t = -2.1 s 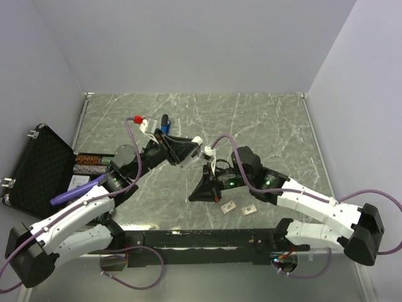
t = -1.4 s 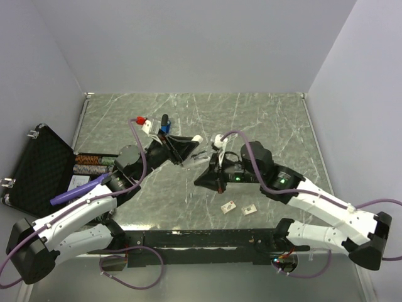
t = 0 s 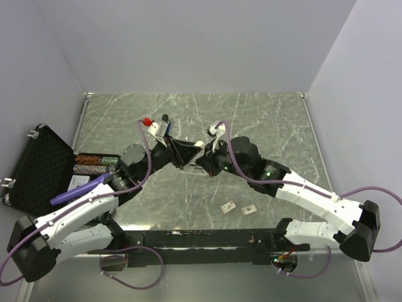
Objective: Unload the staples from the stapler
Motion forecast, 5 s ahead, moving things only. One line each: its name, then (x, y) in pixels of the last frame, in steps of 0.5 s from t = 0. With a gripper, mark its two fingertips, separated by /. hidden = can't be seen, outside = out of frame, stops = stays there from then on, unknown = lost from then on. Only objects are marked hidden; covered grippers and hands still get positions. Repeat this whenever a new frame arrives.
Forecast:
white stapler: (194, 159) (192, 167) (190, 175) (187, 178) (186, 180) (186, 178) (184, 173) (182, 165) (182, 159) (183, 154) (183, 152)
robot's left gripper: (196, 145)/(200, 147) (196, 149)/(200, 151) (195, 158)/(200, 159) (196, 159)/(200, 160) (194, 161)/(199, 162) (193, 157)/(197, 158) (189, 152)/(194, 153) (185, 144)/(190, 145) (186, 136)/(191, 138) (186, 138)/(191, 140) (183, 141)/(188, 142)
robot's right gripper: (196, 161)/(196, 161) (194, 172)/(194, 172) (190, 180)/(190, 180) (188, 184)/(188, 184) (188, 188)/(188, 188) (187, 187)/(187, 187) (193, 175)/(193, 175) (196, 176)/(196, 176) (180, 199)/(180, 199) (178, 184)/(178, 184) (190, 171)/(190, 171)

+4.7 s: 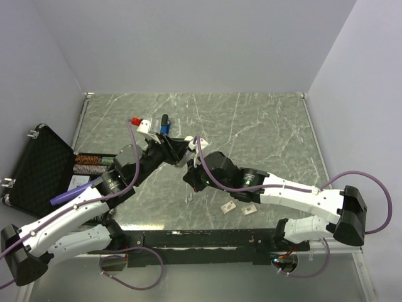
white stapler: (184, 153) (183, 152) (188, 156) (192, 159) (194, 161) (194, 161) (194, 160) (196, 154) (200, 155) (207, 158) (177, 187)
robot's left gripper: (185, 140)/(190, 141) (182, 141)/(187, 142) (188, 145)/(192, 149) (194, 151)/(196, 156) (196, 151)/(198, 157) (193, 152)/(197, 158) (196, 150)/(200, 156) (200, 145)/(204, 150) (200, 145)/(204, 150) (206, 145)/(211, 150) (198, 129)/(198, 129)
robot's right gripper: (183, 178)/(183, 178) (202, 157)/(202, 157) (194, 165)/(194, 165) (187, 169)/(187, 169) (186, 170)/(186, 170) (185, 170)/(185, 170) (185, 166)/(185, 166) (186, 159)/(186, 159) (189, 160)/(189, 160) (201, 166)/(201, 166) (225, 164)/(225, 164)

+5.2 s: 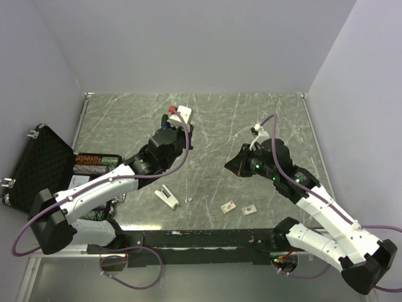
white stapler: (167, 196) (167, 196) (167, 196) (167, 196) (167, 196) (167, 197) (169, 176) (176, 141) hidden hidden (176, 133)
robot's left gripper: (193, 126)/(193, 126) (182, 139)/(188, 140) (158, 179)/(171, 174) (153, 194)/(164, 187) (154, 198)/(163, 192) (161, 193)/(162, 192) (161, 178)/(161, 178) (175, 131)/(175, 131) (172, 124)/(172, 124) (172, 122)/(172, 122) (177, 126)/(177, 126)
robot's right gripper: (226, 165)/(226, 165) (221, 167)/(225, 167) (218, 169)/(225, 169) (217, 170)/(223, 170) (216, 170)/(222, 169) (215, 170)/(222, 170) (215, 170)/(222, 169) (215, 170)/(222, 169) (216, 172)/(223, 172) stops

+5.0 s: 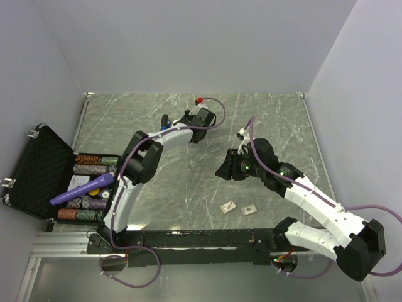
small open staple box tray: (249, 209) (249, 209) (249, 209) (249, 209) (249, 209) (249, 209) hidden hidden hidden hidden (238, 183)
robot's left gripper: (177, 126)/(177, 126) (175, 127)/(179, 129) (179, 128)/(185, 131) (187, 129)/(194, 131) (182, 144)/(193, 147) (175, 154)/(186, 158) (175, 158)/(186, 162) stops
robot's right gripper: (216, 173)/(223, 172) (216, 173)/(224, 172) (217, 173)/(225, 173) (226, 173)/(236, 173) (228, 160)/(242, 159) (237, 183)/(252, 184) (241, 214)/(254, 214) (246, 221)/(256, 222) (243, 217)/(253, 218) (243, 209)/(253, 210) (233, 186)/(243, 186)

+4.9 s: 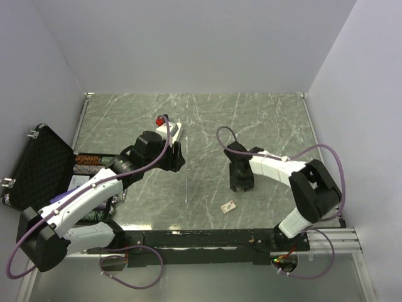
small open staple box tray: (240, 187) (232, 171) stops
robot's right gripper: (235, 190)/(245, 190) (228, 169)/(238, 168) (228, 147)/(240, 146) (229, 148)/(240, 145) (229, 149)/(237, 147) (230, 150)/(235, 149) (232, 150)/(233, 149) (230, 150)/(232, 149) (230, 166)/(232, 165) (231, 170)/(232, 170) (230, 170)/(232, 170)

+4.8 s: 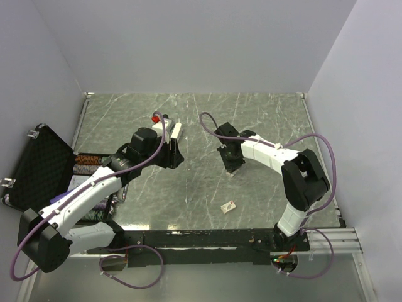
robot's left gripper: (174, 156)/(183, 159) (174, 156)/(183, 159) (174, 156)/(183, 159) (174, 156)/(183, 159) (174, 156)/(183, 159) (172, 155)/(182, 157) (152, 144)/(163, 146) (143, 141)/(155, 142) stops
robot's right gripper: (230, 171)/(232, 170) (231, 172)/(233, 171) (231, 173)/(232, 172) (231, 173)/(233, 172) (228, 173)/(234, 171) (211, 172)/(218, 169) (194, 193)/(200, 189) (187, 200)/(194, 196) stops

